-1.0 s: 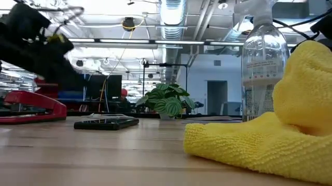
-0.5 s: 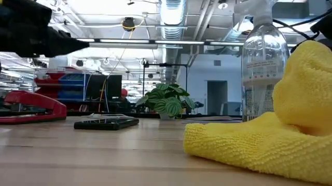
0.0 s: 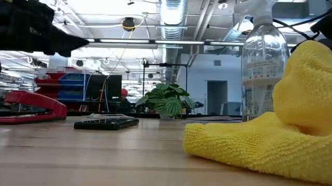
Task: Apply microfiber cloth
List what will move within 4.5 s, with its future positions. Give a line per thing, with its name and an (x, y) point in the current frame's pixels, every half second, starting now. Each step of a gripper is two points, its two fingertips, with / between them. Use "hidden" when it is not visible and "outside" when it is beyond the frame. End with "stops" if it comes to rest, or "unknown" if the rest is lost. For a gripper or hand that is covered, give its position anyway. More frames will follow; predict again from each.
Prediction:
right gripper: (289, 84)/(285, 83) (283, 75)/(279, 73) (276, 65)/(273, 64) (270, 56)/(267, 55) (271, 56)/(268, 55) stops

